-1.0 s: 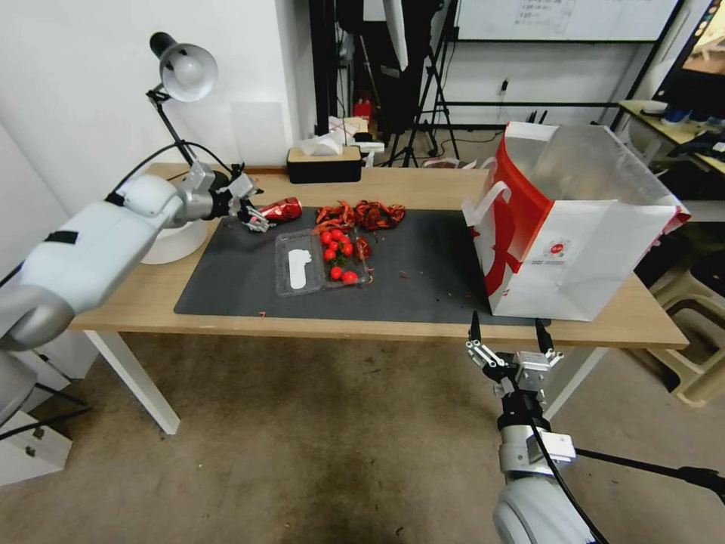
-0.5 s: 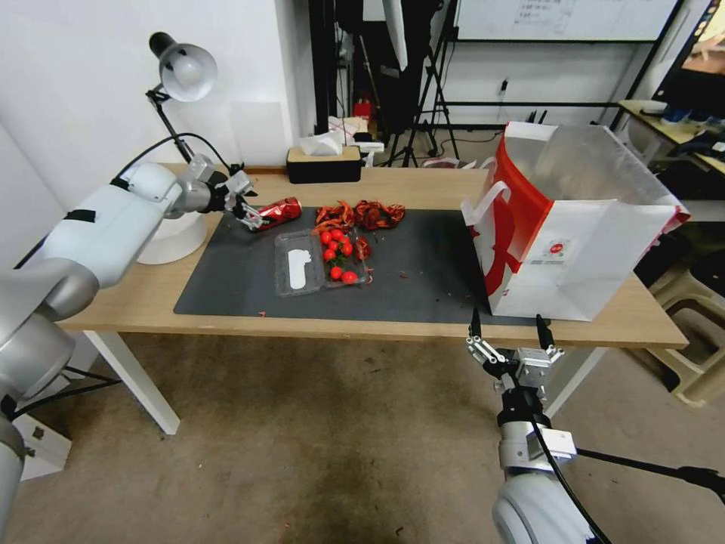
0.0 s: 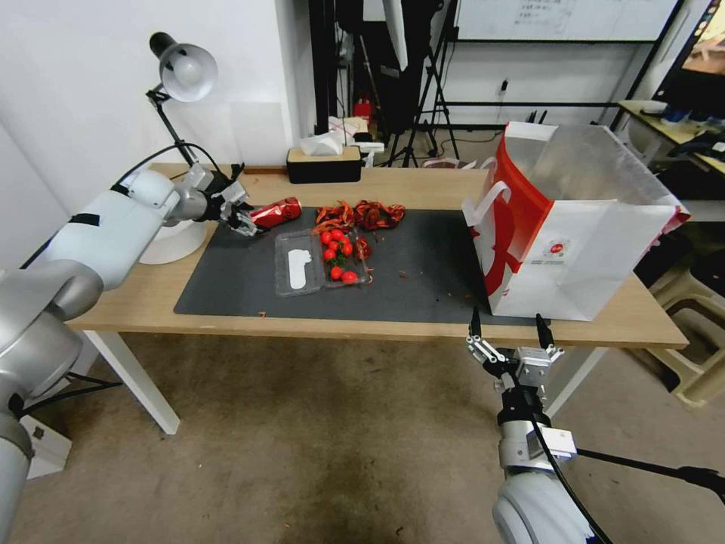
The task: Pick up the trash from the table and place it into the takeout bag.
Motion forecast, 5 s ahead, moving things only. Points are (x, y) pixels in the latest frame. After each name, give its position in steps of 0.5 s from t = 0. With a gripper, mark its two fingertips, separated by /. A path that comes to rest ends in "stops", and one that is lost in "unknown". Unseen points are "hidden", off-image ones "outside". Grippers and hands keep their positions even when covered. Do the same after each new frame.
crushed red soda can: (275, 213) (278, 214) (282, 215) (285, 214) (308, 188) (392, 112) (562, 88) (613, 135) hidden hidden hidden
robot's left gripper: (252, 209)/(268, 229) (260, 215)/(266, 223) (270, 213)/(271, 214) (272, 211)/(272, 211) (286, 188)/(286, 188) (386, 108)/(386, 108) (543, 90)/(543, 90) (580, 132)/(581, 134) (572, 95)/(585, 122) (477, 73)/(506, 111) (346, 115)/(382, 140)

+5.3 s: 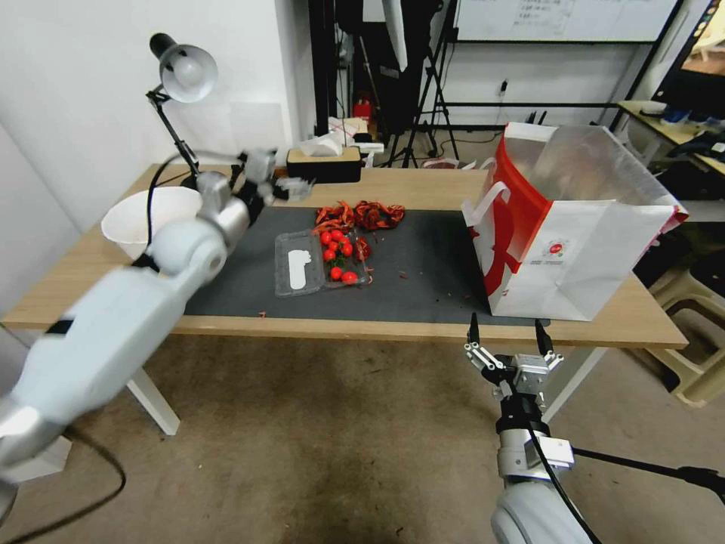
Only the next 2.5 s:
robot's left gripper: (283, 142)/(325, 160) (231, 202)/(278, 217) (210, 248)/(259, 258) (203, 281)/(254, 285) (203, 288)/(254, 292) (199, 299)/(250, 302)
robot's right gripper: (535, 321)/(475, 315) (530, 323)/(470, 318) (529, 324)/(469, 319) (526, 325)/(467, 320) (526, 324)/(466, 320) (520, 326)/(462, 322)

